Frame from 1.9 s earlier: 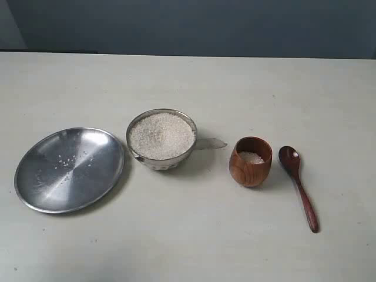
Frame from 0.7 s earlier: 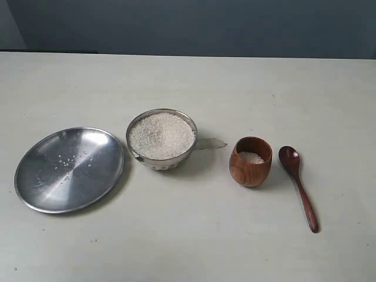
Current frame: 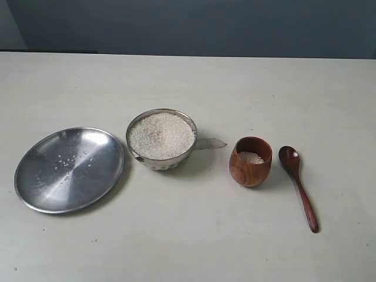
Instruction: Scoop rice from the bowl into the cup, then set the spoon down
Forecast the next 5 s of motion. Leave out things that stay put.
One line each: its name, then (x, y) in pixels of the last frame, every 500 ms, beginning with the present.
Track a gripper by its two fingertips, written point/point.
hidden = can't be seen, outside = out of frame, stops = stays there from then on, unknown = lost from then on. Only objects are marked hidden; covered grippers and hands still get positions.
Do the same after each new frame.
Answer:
robot's right gripper: outside outside outside outside outside outside (366, 156)/(366, 156) (321, 205)/(321, 205) (304, 209)/(322, 208) (306, 218)/(323, 216) (302, 219)/(319, 218)

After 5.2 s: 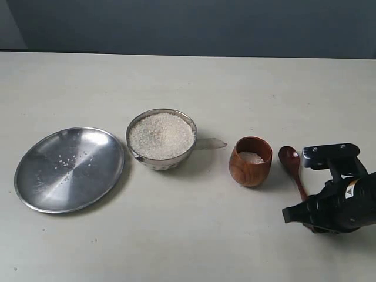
dark wooden spoon: (299, 186) (298, 170) (299, 120) (271, 90) (230, 87) hidden hidden hidden (186, 141) (184, 144) (180, 140)
robot's right gripper: (301, 222)/(317, 221) (302, 217)/(312, 217) (314, 145)/(325, 143) (289, 114)/(298, 106) (238, 104)/(242, 93) (218, 115)/(219, 104) (216, 130)/(216, 120) (211, 151)/(213, 140) (210, 165)/(214, 155) (204, 166)/(210, 156) (193, 172)/(201, 164)

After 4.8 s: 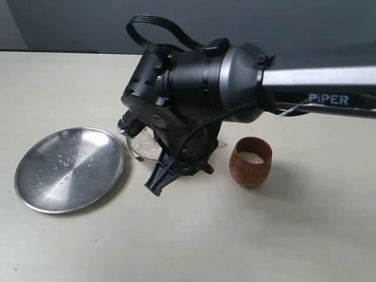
dark wooden spoon: (182, 145) (178, 133) (185, 117) (204, 104) (267, 130) (301, 150) (302, 145) (293, 147) (291, 150) (290, 152) (288, 148)
robot's right gripper: (195, 169)/(202, 161) (189, 161)/(198, 155) (187, 152)/(197, 146) (214, 133)/(225, 128) (278, 159)/(288, 153) (321, 180)/(330, 172) (328, 176)/(336, 166) (319, 169)/(324, 157) (318, 171)/(323, 159) (330, 175)/(334, 163) (331, 170)/(335, 158)

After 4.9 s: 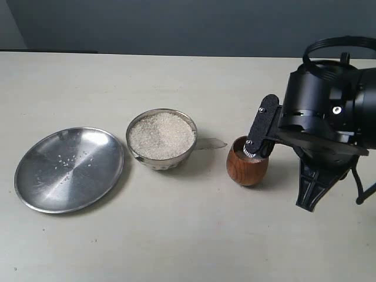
dark wooden spoon: (288, 148) hidden hidden hidden (283, 139) (301, 145) (146, 133) (70, 142) (66, 160) (69, 164) (69, 164)
robot's right gripper: (330, 170)/(335, 158) (323, 168)/(326, 156) (318, 168)/(320, 155) (318, 169)/(320, 156) (318, 165)/(322, 153) (317, 176)/(327, 168) (160, 168)/(170, 163) (76, 170)/(86, 165) (76, 184)/(85, 179) (65, 173)/(80, 165) (113, 103)/(113, 103)

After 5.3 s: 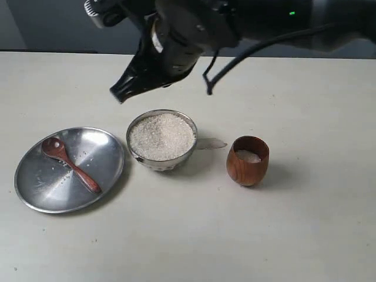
robot's right gripper: (156, 75)/(156, 75) (266, 76)/(266, 76) (368, 117)/(368, 117) outside outside outside outside outside outside outside outside

